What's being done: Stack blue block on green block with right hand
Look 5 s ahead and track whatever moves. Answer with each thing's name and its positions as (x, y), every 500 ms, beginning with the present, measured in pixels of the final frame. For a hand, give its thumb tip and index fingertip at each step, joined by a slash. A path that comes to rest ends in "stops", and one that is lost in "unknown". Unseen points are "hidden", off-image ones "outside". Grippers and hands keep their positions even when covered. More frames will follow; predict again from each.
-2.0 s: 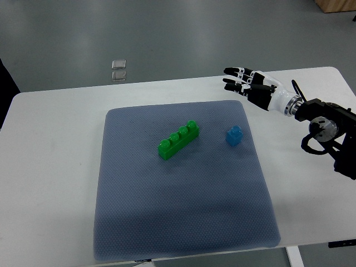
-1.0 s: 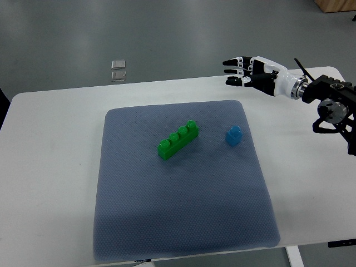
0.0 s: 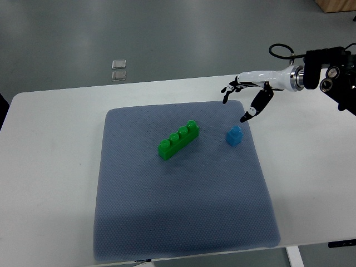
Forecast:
small blue block: (234, 136) (234, 136) (234, 136) (234, 136) (234, 135) (233, 135) (233, 135) (232, 134) (221, 131) (203, 127) (185, 124)
white and black robot hand: (241, 121)/(224, 103) (238, 133)/(220, 117) (239, 143)/(220, 128) (239, 142)/(224, 131) (237, 139)/(223, 131) (236, 139)/(223, 132) (235, 139)/(223, 132) (233, 139)/(222, 133) (222, 136)/(211, 130) (204, 132)/(193, 127) (187, 129)/(175, 125)

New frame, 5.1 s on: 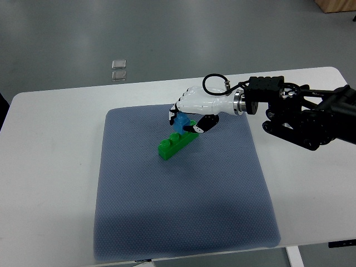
small blue block: (181, 123) (183, 124) (183, 125) (184, 127) stops
white and black robot hand: (184, 129)/(171, 124) (185, 129)/(173, 125) (185, 130)/(173, 126) (185, 131)/(173, 128) (185, 132)/(174, 129) (187, 135)/(175, 131) (190, 136)/(175, 129) (193, 139)/(172, 127) (183, 118)/(166, 98) (201, 97)/(198, 77) (222, 93)/(213, 74)

